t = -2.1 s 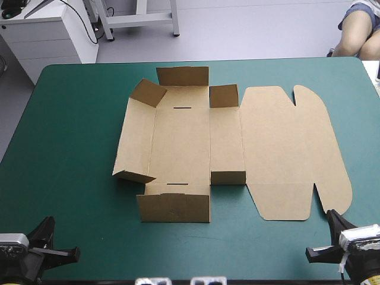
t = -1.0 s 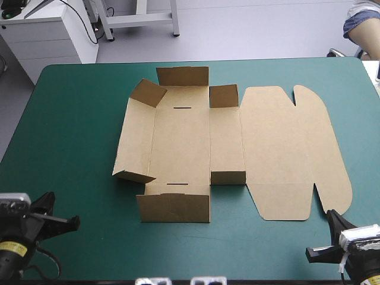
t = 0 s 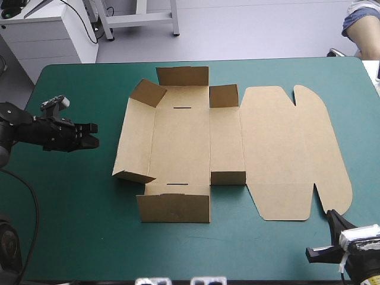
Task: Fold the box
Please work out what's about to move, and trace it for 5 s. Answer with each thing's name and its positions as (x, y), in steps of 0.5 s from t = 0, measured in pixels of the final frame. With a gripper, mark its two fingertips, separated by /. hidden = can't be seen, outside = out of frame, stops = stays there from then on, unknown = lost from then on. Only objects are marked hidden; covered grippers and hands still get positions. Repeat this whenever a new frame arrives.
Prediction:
brown cardboard box: (230, 146) (230, 146) (230, 146) (232, 146) (236, 144) (222, 136) (213, 155) (204, 175) (205, 185) (211, 187) (213, 190)
left gripper: (99, 142)/(97, 145) (105, 145)/(96, 152) (129, 152)/(116, 158) (145, 157)/(133, 160) (144, 154)/(142, 156) (134, 126)/(132, 128) (143, 114)/(141, 114) (152, 103)/(151, 101) (169, 100)/(168, 97) (181, 103)/(181, 100) (181, 109)/(180, 105)

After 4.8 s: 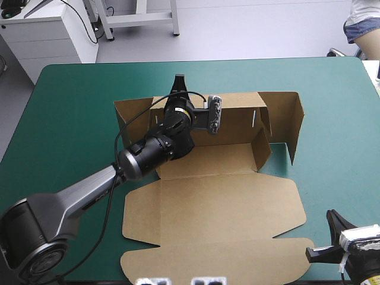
left gripper: (182, 106)/(182, 102) (178, 115)/(177, 110) (176, 119)/(175, 115) stops
right gripper: (329, 211)/(333, 210) (329, 211)/(333, 210) (332, 198)/(336, 197) (310, 129)/(313, 126) (282, 95)/(284, 92) (275, 102)/(277, 99) (277, 119)/(279, 116) (272, 140)/(274, 137) (266, 156)/(267, 149) (261, 160)/(258, 150) (251, 162)/(248, 155)

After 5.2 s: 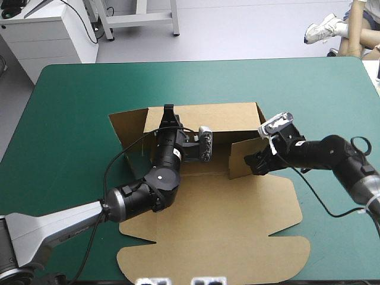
brown cardboard box: (208, 195) (208, 195) (209, 196) (210, 194) (212, 192) (213, 190) (213, 191) (214, 191) (215, 192) (216, 193) (234, 189)
left gripper: (174, 121)/(173, 117) (174, 121)/(173, 117) (174, 122)/(173, 117) (178, 136)/(177, 127) (182, 151)/(181, 137) (180, 163)/(179, 147) (151, 167)/(154, 150) (124, 164)/(128, 150) (101, 150)/(103, 144) (78, 136)/(78, 137) (73, 131)/(72, 134)
right gripper: (247, 163)/(245, 157) (239, 146)/(263, 141) (251, 141)/(258, 138) (250, 134)/(256, 132) (249, 128)/(254, 125) (249, 123)/(253, 120) (250, 125)/(254, 123) (251, 127)/(255, 125) (253, 129)/(257, 127) (255, 130)/(259, 128) (271, 122)/(275, 120)

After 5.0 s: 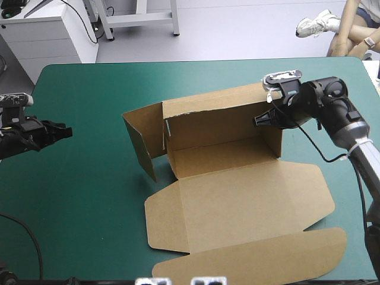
brown cardboard box: (235, 189) (222, 190) (223, 197) (224, 194) (225, 192) (224, 191) (224, 191) (224, 191) (224, 191) (227, 191) (226, 178)
left gripper: (72, 131)/(71, 134) (77, 131)/(77, 134) (77, 130)/(77, 133) (78, 131)/(77, 134) (78, 131)/(77, 134) (78, 129)/(78, 132) (79, 129)/(78, 132) (79, 128)/(78, 131) (79, 128)/(78, 131) (80, 127)/(80, 130) (87, 127)/(87, 130)
right gripper: (271, 121)/(275, 119) (269, 131)/(273, 130) (272, 144)/(277, 143) (267, 133)/(272, 132) (263, 126)/(268, 125) (252, 123)/(271, 121) (251, 111)/(275, 109) (252, 129)/(276, 127) (256, 140)/(272, 138) (260, 139)/(265, 138) (257, 125)/(262, 123)

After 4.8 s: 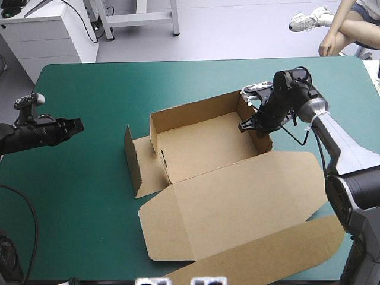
brown cardboard box: (233, 191) (217, 160) (201, 134) (195, 134) (216, 133) (222, 133) (222, 133) (223, 134) stops
left gripper: (83, 126)/(83, 129) (93, 128)/(92, 130) (106, 125)/(104, 128) (113, 107)/(112, 110) (136, 94)/(135, 97) (144, 90)/(143, 93) (143, 84)/(143, 87) (147, 84)/(146, 88) (153, 86)/(150, 90) (158, 88)/(154, 92) (160, 91)/(149, 95)
right gripper: (259, 138)/(264, 136) (254, 108)/(259, 107) (249, 84)/(253, 83) (246, 84)/(251, 83) (257, 82)/(261, 81) (260, 81)/(265, 80) (261, 81)/(265, 80) (260, 82)/(264, 81) (260, 83)/(264, 82) (259, 85)/(263, 83) (257, 86)/(261, 84)

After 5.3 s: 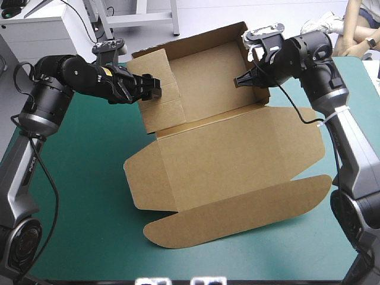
brown cardboard box: (221, 137) (218, 139) (215, 136) (214, 134) (212, 131) (207, 150) (198, 181) (202, 186) (203, 185) stops
left gripper: (161, 93)/(145, 98) (160, 97)/(139, 101) (153, 103)/(130, 106) (149, 99)/(133, 102) (144, 95)/(136, 98) (145, 105)/(140, 107) (149, 124)/(144, 124) (155, 129)/(150, 129) (158, 130)/(148, 130) (162, 130)/(147, 130) (164, 131)/(146, 131)
right gripper: (255, 86)/(259, 85) (249, 88)/(254, 87) (250, 87)/(254, 86) (251, 86)/(255, 85) (251, 85)/(256, 84) (249, 104)/(254, 103) (246, 134)/(251, 133) (250, 139)/(255, 138) (247, 140)/(259, 139) (243, 141)/(264, 141) (241, 142)/(267, 141)

